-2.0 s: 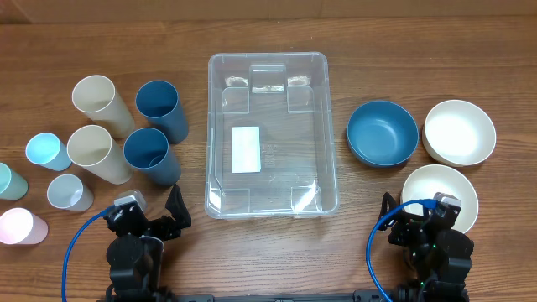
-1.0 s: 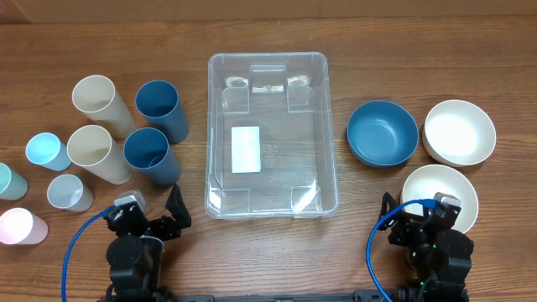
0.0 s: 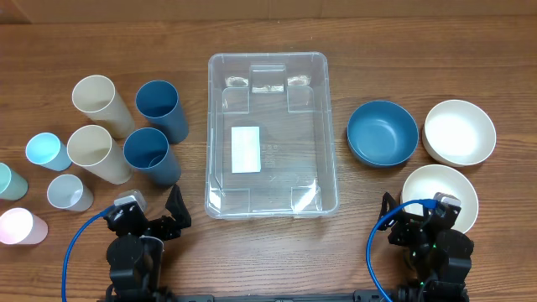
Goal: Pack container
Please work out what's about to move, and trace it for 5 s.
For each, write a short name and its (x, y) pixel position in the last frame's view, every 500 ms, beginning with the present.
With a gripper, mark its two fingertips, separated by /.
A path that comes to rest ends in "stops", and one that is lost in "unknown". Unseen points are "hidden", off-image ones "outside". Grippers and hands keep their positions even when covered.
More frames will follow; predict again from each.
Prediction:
cream bowl: (458, 133) (458, 133) (458, 133) (458, 133) (458, 133) (458, 133) (460, 103) (417, 73) (297, 100) (275, 114) (275, 116)
robot's left gripper: (137, 199)/(175, 187) (144, 197)/(183, 188) (140, 189)/(184, 191) (48, 144)/(110, 123) (33, 101)/(92, 78) (47, 114)/(103, 95) stops
robot's right gripper: (386, 195)/(423, 205) (383, 191)/(415, 203) (388, 179)/(418, 185) (406, 120)/(441, 138) (488, 122)/(510, 160) (473, 143)/(488, 170) (478, 155)/(478, 155) (369, 81)/(369, 81) (307, 100)/(308, 100) (304, 73)/(332, 75) (494, 146)/(526, 188)

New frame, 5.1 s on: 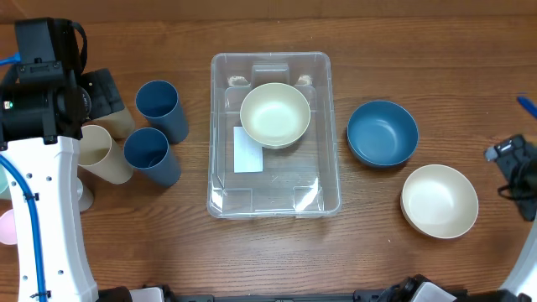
cream bowl: (275, 116) (275, 116) (275, 116) (274, 118) (269, 125) (267, 123) (265, 118) (262, 113) stops
cream bowl: (440, 201) (441, 199) (427, 168) (337, 94) (268, 116) (267, 118) (265, 114) (262, 110) stops
blue bowl: (383, 134) (383, 134) (383, 134) (383, 134) (383, 134) (383, 134) (383, 134) (383, 134) (382, 134) (384, 130) (371, 109)
robot's right gripper: (492, 161)/(518, 204) (446, 216)/(454, 236) (482, 200)/(482, 201) (334, 104)/(334, 104) (292, 105)/(304, 104) (282, 87)/(306, 85) (287, 93)/(291, 93) (288, 102)/(307, 101) (392, 81)/(427, 97) (402, 148)/(416, 160) (416, 94)/(416, 94)

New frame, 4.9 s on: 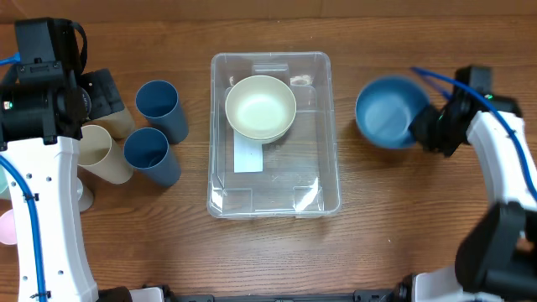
blue bowl: (393, 112) (285, 96) (259, 103) stops
small green cup: (5, 182) (5, 182) (5, 182) (5, 182) (5, 182) (5, 182) (5, 182) (5, 182) (5, 182) (3, 181) (5, 132)
robot's left gripper: (47, 114)/(103, 96) (47, 114)/(103, 95) (47, 114)/(103, 96) (47, 114)/(103, 96) (34, 112)/(93, 97) (52, 162)/(96, 126) outside outside outside outside outside
robot's right gripper: (415, 132)/(415, 132) (303, 91)/(303, 91) (284, 86)/(300, 88) (446, 77)/(483, 110) (477, 90)/(509, 132) stops

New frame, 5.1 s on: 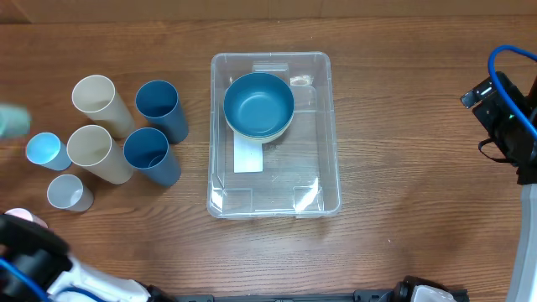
small green cup: (6, 120) (275, 93) (304, 138) stops
small light blue cup: (48, 152) (48, 152) (48, 152) (48, 152) hidden (48, 152) (38, 141) (94, 122) (273, 116) (308, 122) (308, 131)
robot's left gripper: outside (257, 88)/(257, 88) (294, 132)/(295, 132) (282, 116)/(301, 124) (4, 110)/(37, 88) (24, 165)/(39, 144) (39, 160)/(39, 160) (11, 78)/(11, 78) (288, 97)/(288, 97) (287, 115)/(298, 120) (73, 86)/(104, 77)

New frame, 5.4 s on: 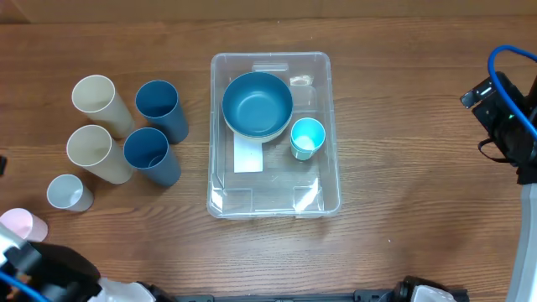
small pink cup: (23, 227) (23, 227) (23, 227) (23, 227) (8, 214) (224, 102) hidden (308, 135) stops
small grey cup: (70, 193) (70, 193) (70, 193) (70, 193) (70, 193) (70, 193) (70, 193) (70, 193) (70, 193) (70, 193) (95, 141)
robot's left gripper: outside (7, 214)/(19, 191) (3, 236)/(14, 212) (26, 223)/(35, 203) (9, 197)/(9, 197) (222, 113)/(222, 113) (311, 136)/(311, 136) (279, 118)/(299, 153) outside/(27, 100) (31, 212)/(51, 179) (66, 210)/(66, 210)

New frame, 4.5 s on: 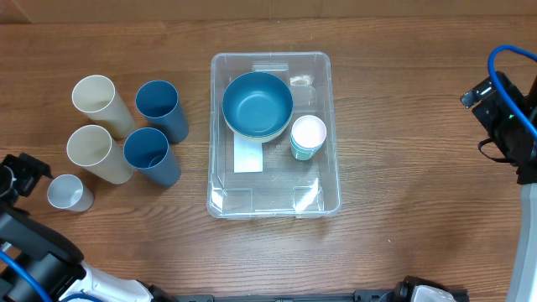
small grey cup: (70, 193) (95, 141) (120, 88) (238, 116) (309, 133) stops
tall cream cup: (103, 106) (103, 106) (103, 106) (103, 106) (103, 106) (103, 104) (125, 100) (230, 119) (270, 159) stops
robot's left gripper: (31, 212)/(51, 179) (66, 210)/(66, 210) (100, 95)/(100, 95) (299, 120)/(299, 120) (177, 65)/(230, 78) (49, 121)/(79, 96) (59, 89)/(59, 89) (222, 136)/(222, 136) (254, 149)/(254, 149) (260, 127)/(271, 131) (251, 136)/(264, 140)

